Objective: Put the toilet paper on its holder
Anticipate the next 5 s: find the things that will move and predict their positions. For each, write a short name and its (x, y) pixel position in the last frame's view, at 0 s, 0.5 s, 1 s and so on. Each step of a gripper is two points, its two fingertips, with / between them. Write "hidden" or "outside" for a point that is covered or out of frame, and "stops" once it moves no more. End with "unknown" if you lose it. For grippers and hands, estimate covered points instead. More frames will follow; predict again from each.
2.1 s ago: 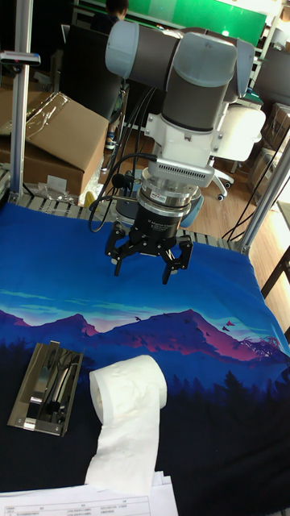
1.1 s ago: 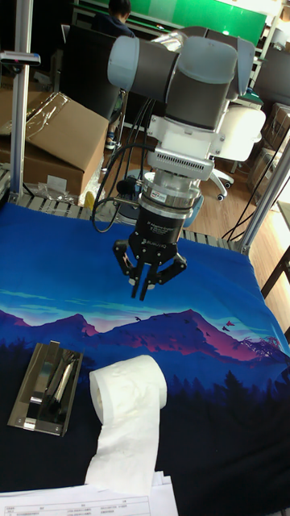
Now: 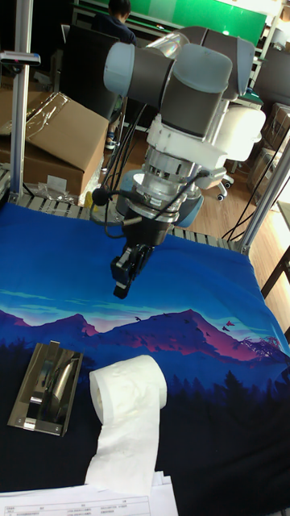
black two-finger gripper: (119, 297)/(122, 295) (121, 306)/(122, 300) (124, 318)/(124, 308) (133, 335)/(127, 313) (139, 351)/(128, 321) (143, 364)/(129, 328) (142, 365)/(131, 329) (141, 366)/(134, 331) (138, 365)/(136, 329) (142, 369)/(134, 332) (147, 375)/(133, 336)

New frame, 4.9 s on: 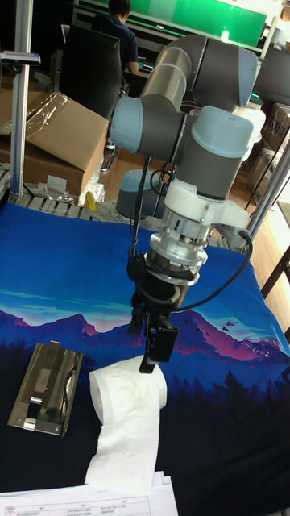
black two-finger gripper: (146, 372)/(133, 334) (147, 384)/(130, 346) (144, 397)/(127, 358) (142, 404)/(126, 365) (139, 403)/(125, 364) (137, 399)/(122, 360) (136, 396)/(121, 354) (134, 397)/(120, 355) (135, 397)/(120, 356) (135, 397)/(120, 357) (136, 399)/(120, 360)

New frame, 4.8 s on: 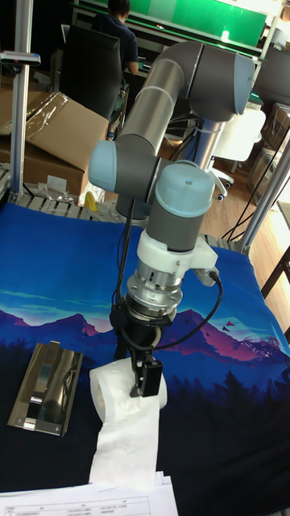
white toilet paper roll: (129, 392) (129, 393) (129, 393) (129, 394) (129, 394) (129, 395) (128, 394) (129, 397) (129, 401) (128, 400) (121, 392)
black two-finger gripper: (136, 398)/(121, 359) (136, 401)/(118, 362) (136, 401)/(118, 362) (137, 403)/(118, 363) (136, 405)/(118, 365) (136, 406)/(118, 367) (134, 404)/(116, 366) (134, 409)/(116, 370) (135, 414)/(116, 375) (131, 414)/(115, 377) (121, 406)/(112, 371)

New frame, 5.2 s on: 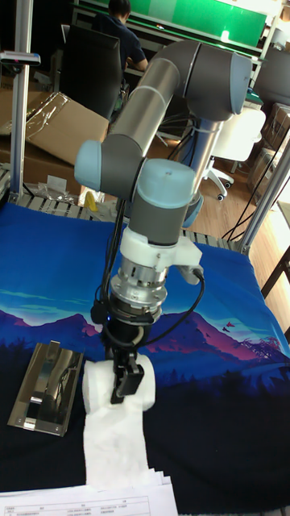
white toilet paper roll: (119, 388) (108, 374) (96, 359) (94, 350) (100, 342) (103, 333) (106, 331) (107, 330) (106, 328) (99, 328) (86, 330)
black two-finger gripper: (116, 403)/(110, 369) (103, 388)/(102, 354) (90, 372)/(93, 339) (90, 363)/(92, 329) (95, 352)/(103, 320) (94, 339)/(111, 312) (92, 332)/(117, 311) (89, 328)/(119, 312) (85, 324)/(118, 313) (75, 320)/(112, 314) (60, 315)/(103, 313)

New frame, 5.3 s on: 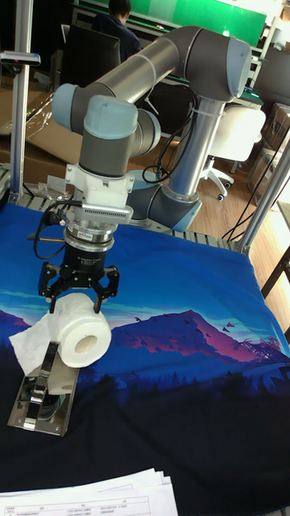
white toilet paper roll: (79, 331) (79, 334) (79, 337) (80, 340) (82, 343) (80, 347) (78, 350) (68, 341) (59, 334) (42, 331) (32, 330)
metal toilet paper holder: (46, 390) (45, 392) (45, 394) (44, 397) (43, 400) (42, 402) (41, 404) (37, 406) (34, 407) stops
black two-finger gripper: (52, 313)/(97, 313) (52, 320)/(98, 319) (53, 329)/(100, 326) (56, 336)/(103, 331) (62, 342)/(108, 335) (61, 349)/(105, 342) (61, 355)/(101, 347) (53, 345)/(90, 340) (48, 337)/(81, 335) (32, 335)/(66, 333) (23, 334)/(58, 333)

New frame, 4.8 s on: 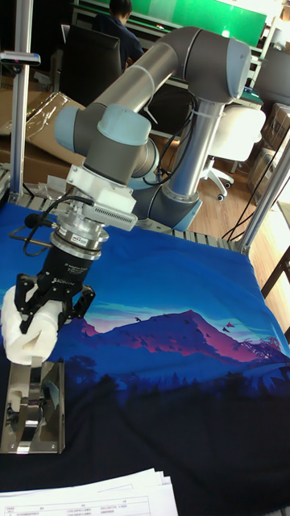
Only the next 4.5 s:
white toilet paper roll: (33, 329) (32, 331) (32, 333) (33, 334) (34, 335) (36, 337) (38, 342) (39, 346) (39, 349) (39, 352)
metal toilet paper holder: (34, 407) (34, 407) (34, 407) (34, 407) (33, 408) (33, 410) (34, 417) (34, 423) (34, 426) (34, 428)
black two-finger gripper: (23, 333)/(58, 332) (24, 336)/(58, 333) (24, 339)/(58, 334) (25, 340)/(59, 335) (27, 341)/(61, 336) (29, 343)/(63, 337) (31, 348)/(66, 341) (33, 352)/(68, 344) (34, 355)/(68, 346) (34, 358)/(69, 348)

